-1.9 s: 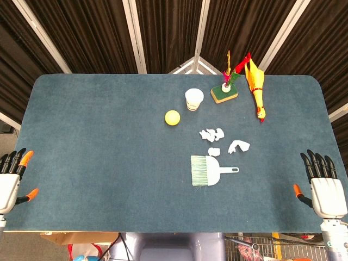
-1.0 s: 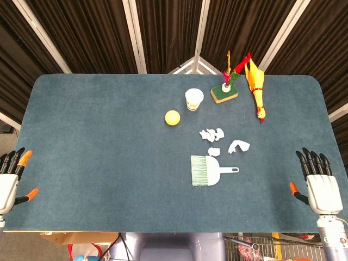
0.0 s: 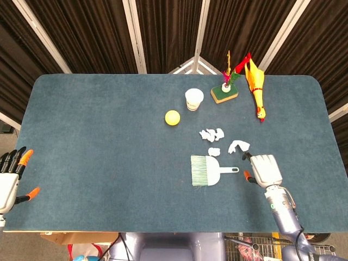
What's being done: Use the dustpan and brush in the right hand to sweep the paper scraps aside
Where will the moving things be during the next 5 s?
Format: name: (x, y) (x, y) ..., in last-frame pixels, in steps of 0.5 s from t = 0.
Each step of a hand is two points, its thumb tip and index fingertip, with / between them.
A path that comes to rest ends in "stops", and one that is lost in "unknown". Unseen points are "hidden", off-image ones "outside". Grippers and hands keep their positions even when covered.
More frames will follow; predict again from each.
pale green hand brush: (211, 171) (211, 171) (211, 171) (211, 171) (212, 171) (214, 163) (214, 156) (212, 148) (215, 141) (249, 134) (264, 129)
jagged white paper scrap: (208, 135) (208, 135) (208, 135) (208, 135) (208, 135) (208, 135) (208, 135) (208, 135) hidden (223, 136) (221, 136)
crumpled white paper scrap: (218, 134) (218, 134) (218, 134) (218, 134) (218, 134) (218, 134) (218, 134) (218, 134) hidden (228, 138) (225, 144)
small white paper wad: (214, 152) (214, 152) (214, 152) (214, 152) (214, 152) hidden hidden hidden hidden (232, 150) (250, 154)
right robot hand: (245, 171)/(243, 159) (235, 175)/(233, 163) (227, 176)/(225, 165) (228, 175)/(227, 166) (228, 175)/(229, 167) (233, 166)/(233, 158) (233, 158)/(233, 149) (230, 151)/(230, 141) (232, 143)/(231, 134) (265, 136)/(263, 128) (280, 131)/(279, 119)

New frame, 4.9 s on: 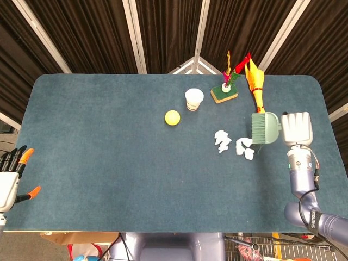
pale green hand brush: (269, 128) (244, 133) (229, 137) (254, 135) (282, 131) (260, 137) (255, 143) (281, 138) (273, 144) (239, 154) (215, 160)
jagged white paper scrap: (221, 136) hidden hidden (234, 130) (243, 126) stops
crumpled white paper scrap: (225, 144) hidden hidden hidden (239, 141) (239, 141) (240, 141) (253, 137) hidden (256, 136) (256, 136)
small white paper wad: (250, 154) hidden hidden (250, 154) (250, 154) (250, 154) (250, 154) (259, 151) hidden hidden (264, 156)
curved white paper scrap: (243, 145) (242, 145) (241, 146) (242, 146) (243, 144) (243, 144) hidden (259, 139) hidden (261, 140) (261, 140)
right robot hand: (285, 130)/(284, 118) (259, 135)/(258, 123) (243, 138)/(241, 128) (268, 136)/(267, 126) (296, 132)/(295, 120) (275, 138)/(273, 125) (270, 143)/(268, 131) (294, 139)/(293, 127) (290, 147)/(290, 135) (260, 157)/(260, 146) (235, 161)/(235, 151)

